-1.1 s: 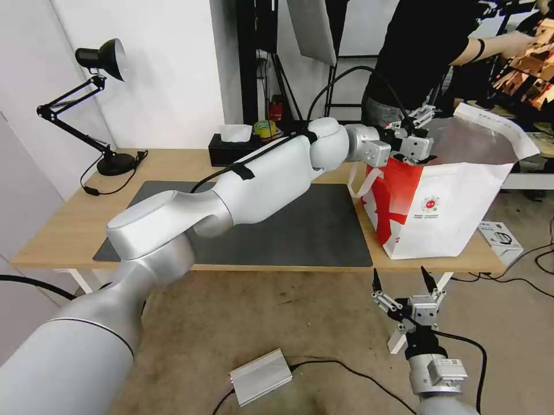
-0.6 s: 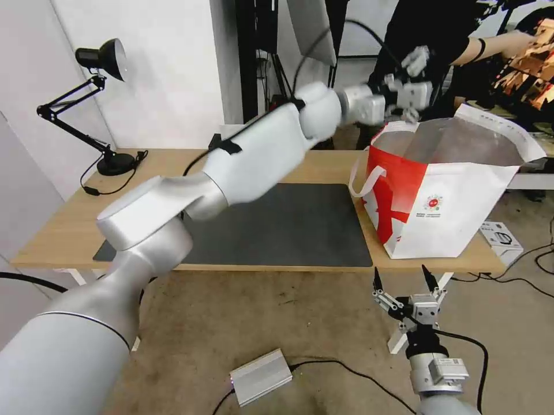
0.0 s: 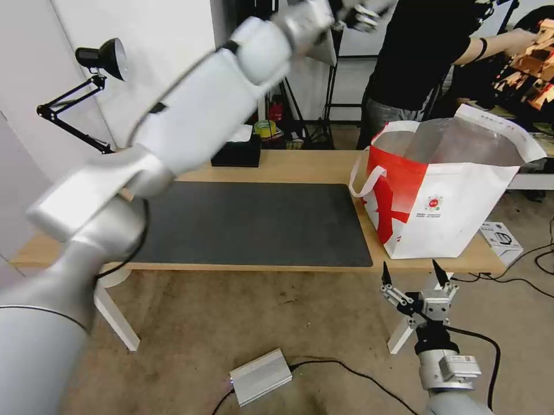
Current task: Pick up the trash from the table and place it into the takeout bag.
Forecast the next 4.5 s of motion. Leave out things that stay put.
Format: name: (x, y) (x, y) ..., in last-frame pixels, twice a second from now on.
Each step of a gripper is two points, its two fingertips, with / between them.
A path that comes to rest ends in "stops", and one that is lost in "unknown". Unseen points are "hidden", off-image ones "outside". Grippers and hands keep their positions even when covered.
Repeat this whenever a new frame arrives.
robot's left gripper: outside outside/(257, 40) (143, 81)/(188, 117) (121, 144)/(169, 169) (125, 207)/(174, 218) (127, 245)/(178, 250) (131, 272)/(180, 274) (134, 281)/(183, 282) (130, 280)/(180, 281) (128, 277)/(178, 277)
robot's right gripper: (435, 263)/(386, 264) (434, 261)/(385, 262) (423, 259)/(376, 262) (424, 257)/(376, 260) (426, 256)/(378, 259) (429, 268)/(381, 271) (429, 277)/(382, 279) stops

